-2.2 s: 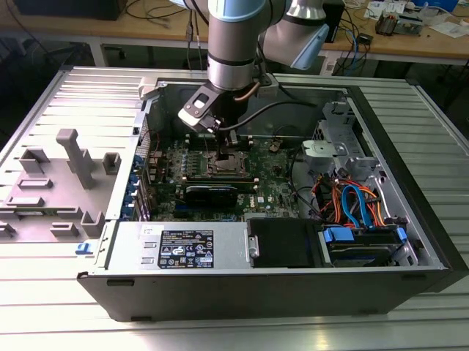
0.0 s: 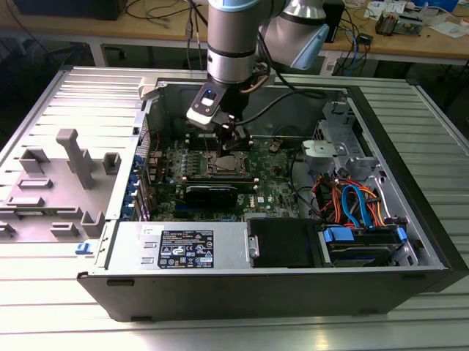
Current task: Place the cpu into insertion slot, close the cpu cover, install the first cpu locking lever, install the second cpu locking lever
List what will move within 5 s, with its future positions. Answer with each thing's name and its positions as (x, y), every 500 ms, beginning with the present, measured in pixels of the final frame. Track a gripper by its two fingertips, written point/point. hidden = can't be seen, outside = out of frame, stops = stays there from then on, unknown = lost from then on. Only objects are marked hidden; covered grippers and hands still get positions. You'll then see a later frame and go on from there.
gripper: (223, 155)/(223, 155) (224, 155)/(224, 155) (222, 155)/(222, 155) (219, 155)/(219, 155) (220, 153)/(220, 153) (220, 151)/(220, 151) (215, 151)/(215, 151) (210, 151)/(209, 151) (207, 151)/(207, 151) stops

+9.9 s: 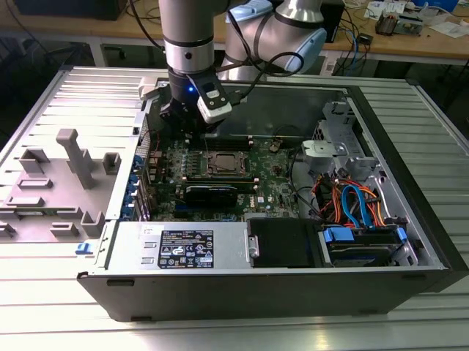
metal CPU locking lever: (206, 144) (206, 144) (206, 144) (206, 144) (208, 144) (212, 144) (215, 144) (219, 144) stops
gripper: (197, 146)/(197, 146) (197, 145)/(197, 145) (197, 145)/(197, 145) (197, 145)/(197, 145) (197, 143)/(197, 143) (199, 134)/(199, 134) (205, 134)/(204, 134) (210, 134)/(210, 134) stops

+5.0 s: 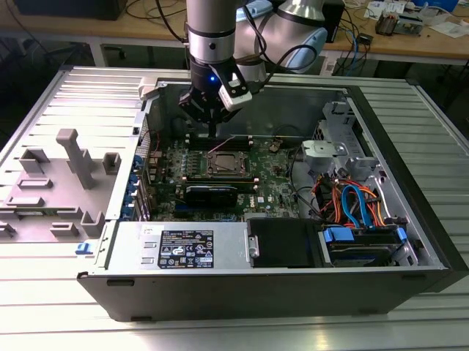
gripper: (212, 135)/(212, 135) (212, 136)/(212, 136) (212, 136)/(212, 136) (214, 137)/(213, 137) (215, 138)/(215, 138) (218, 139)/(218, 139) (220, 140)/(220, 140) stops

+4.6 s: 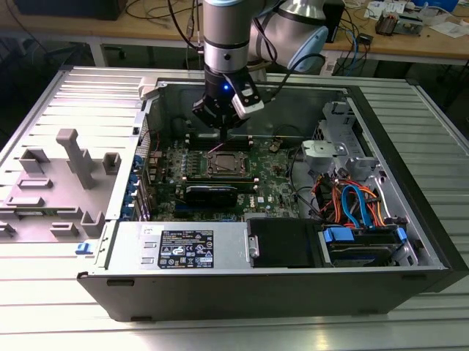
gripper: (223, 140)/(223, 140) (224, 140)/(224, 140) (225, 140)/(225, 140) (227, 141)/(227, 141) (228, 142)/(228, 142) (229, 143)/(229, 143) (230, 144)/(229, 144) (231, 145)/(230, 145) (232, 147)/(232, 147) stops

